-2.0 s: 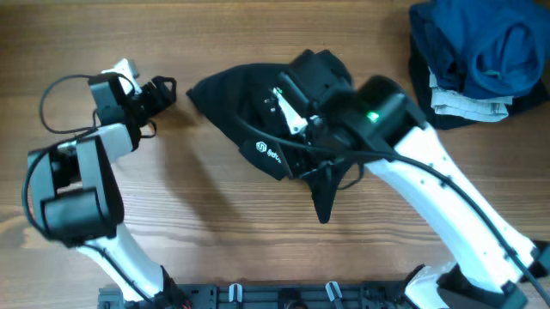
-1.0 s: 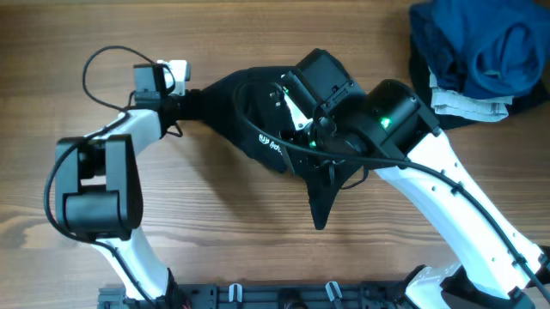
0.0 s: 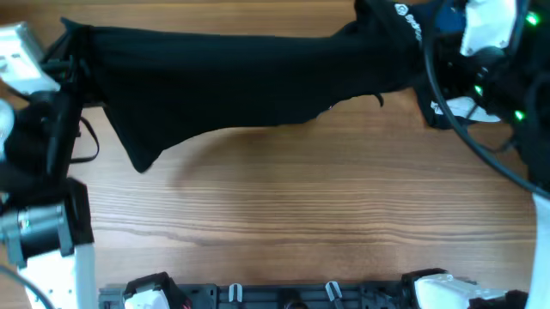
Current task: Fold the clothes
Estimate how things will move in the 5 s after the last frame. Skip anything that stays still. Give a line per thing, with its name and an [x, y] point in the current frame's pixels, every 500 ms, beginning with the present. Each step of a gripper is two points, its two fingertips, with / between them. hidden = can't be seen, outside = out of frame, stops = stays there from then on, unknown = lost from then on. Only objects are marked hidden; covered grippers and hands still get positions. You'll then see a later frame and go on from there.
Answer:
black shirt with white logo: [253, 76] [271, 41] [288, 7] [272, 52] [260, 92] [263, 108] [261, 101] [259, 99] stops
robot's left gripper: [77, 30]/[77, 30] outside outside [151, 85]/[151, 85] [152, 145]/[152, 145] [153, 168]/[153, 168] [135, 142]/[136, 142] [132, 138]/[132, 138] [117, 149]/[150, 126] stops
robot's right gripper: [425, 39]/[425, 39] outside outside [374, 65]/[374, 65] [368, 132]/[369, 132] [375, 166]/[375, 167] [361, 132]/[362, 132] [353, 91]/[353, 91] [342, 102]/[375, 105] [365, 122]/[376, 146] [366, 131]/[368, 149]

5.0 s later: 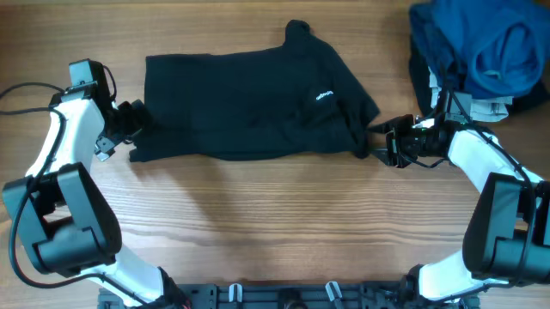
black shirt with white logo: [256, 101] [258, 102] [268, 105] [270, 106] [270, 106] [270, 106] [270, 106] [270, 105] [272, 104] stops
robot's left gripper: [116, 149]/[149, 125] [116, 149]/[149, 126] [116, 149]/[149, 126] [143, 126]/[170, 118] [139, 134]/[160, 132] [143, 158]/[148, 157] [154, 154]/[166, 150] [149, 151]/[165, 147] [157, 152]/[158, 152] [154, 106]/[154, 106] [171, 102]/[172, 102]
robot's right gripper: [366, 131]/[368, 149] [357, 147]/[358, 147] [385, 133]/[420, 146] [369, 86]/[408, 83] stops

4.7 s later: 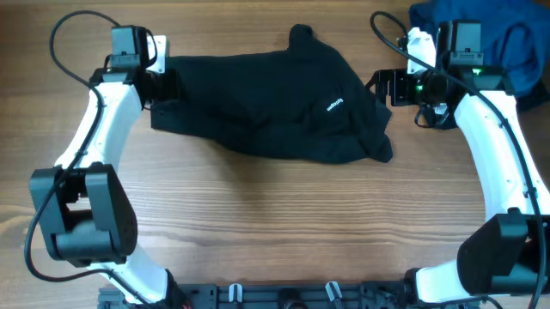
robot's left gripper: [171, 86]/[171, 86] [172, 105]/[173, 105] [172, 108]/[172, 108] [172, 110]/[173, 110] [172, 109]/[172, 109] [172, 109]/[172, 109] [168, 97]/[169, 97] [137, 91]/[174, 85] [133, 40]/[172, 34] [157, 60]/[185, 58] [174, 74]/[174, 74]
robot's right gripper: [367, 89]/[405, 86] [347, 98]/[374, 94] [339, 108]/[350, 107] [349, 89]/[350, 89] [331, 111]/[348, 111] [345, 88]/[346, 88] [364, 82]/[364, 82] [354, 80]/[374, 81] [328, 36]/[365, 25] [311, 45]/[346, 32] [306, 27]/[336, 15]

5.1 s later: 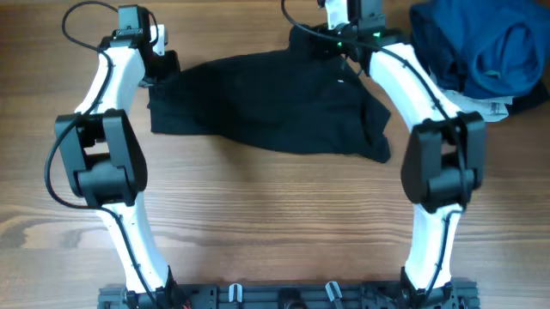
black shirt with white logo: [274, 99] [277, 100] [279, 100] [282, 107] [285, 117] [286, 121] [286, 119] [245, 114] [251, 114] [257, 114] [262, 114]
robot's left gripper: [173, 76]/[173, 76] [175, 89]/[175, 89] [175, 87]/[175, 87] [166, 72]/[166, 72] [165, 98]/[176, 97] [158, 107]/[188, 103] [186, 120]/[186, 120] [123, 92]/[123, 92] [276, 106]/[277, 106] [194, 92]/[194, 92] [158, 85]/[158, 85]
robot's right gripper: [302, 39]/[330, 28] [292, 44]/[316, 37] [308, 46]/[310, 46] [339, 73]/[339, 73] [349, 115]/[376, 118] [348, 108]/[375, 110] [348, 105]/[374, 107] [346, 101]/[374, 102] [355, 92]/[380, 96] [362, 87]/[388, 93] [362, 87]/[388, 93]

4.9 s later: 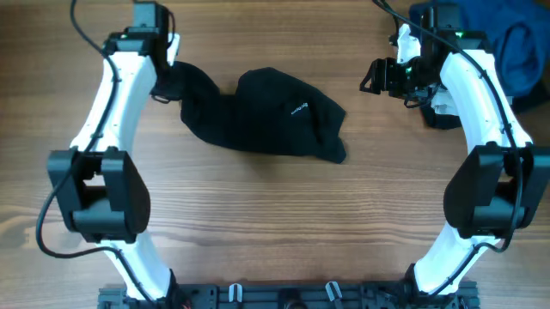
black shirt with white logo: [262, 113] [263, 115] [263, 117] [263, 118] [260, 116] [262, 119] [264, 122] [259, 123] [256, 121] [256, 123] [248, 123]
robot's left gripper: [162, 87]/[162, 87] [129, 79]/[129, 79] [220, 109]/[238, 115] [258, 118]/[290, 132] [170, 92]/[213, 98] [172, 99]/[214, 103] [135, 102]/[178, 97] [85, 114]/[125, 97] [93, 122]/[131, 105] stops
robot's right gripper: [362, 87]/[388, 93] [362, 87]/[388, 93] [361, 89]/[389, 95] [338, 105]/[359, 109] [321, 139]/[334, 145] [358, 120]/[358, 121] [281, 103]/[281, 103] [230, 120]/[230, 120] [195, 110]/[227, 84] [260, 115]/[278, 105] [232, 82]/[233, 82]

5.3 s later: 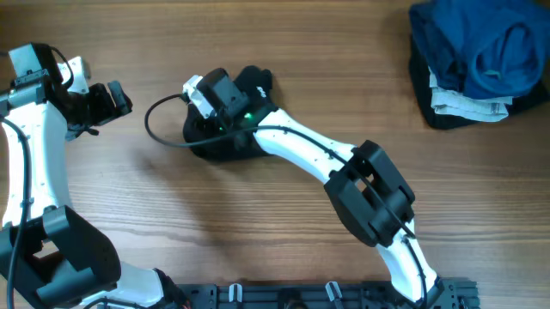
black shirt with white logo: [236, 120] [239, 120] [239, 120] [239, 120] [242, 120] [247, 121] [250, 120] [250, 114] [260, 98] [350, 58] [464, 13]
robot's left gripper: [92, 121]/[131, 104] [119, 123]/[155, 107] [176, 140]/[202, 128] [101, 133]/[124, 112] [98, 132]/[123, 110] [98, 131]/[123, 110] [82, 131]/[109, 107] [69, 141]/[93, 112] stops
robot's right gripper: [189, 131]/[207, 114] [277, 67]/[315, 59] [289, 70]/[323, 63] [275, 158]/[275, 158] [289, 129]/[289, 129] [302, 58]/[332, 62] [226, 145]/[263, 142] [230, 153]/[244, 126] [241, 118]/[242, 117] [315, 29]/[316, 27] outside

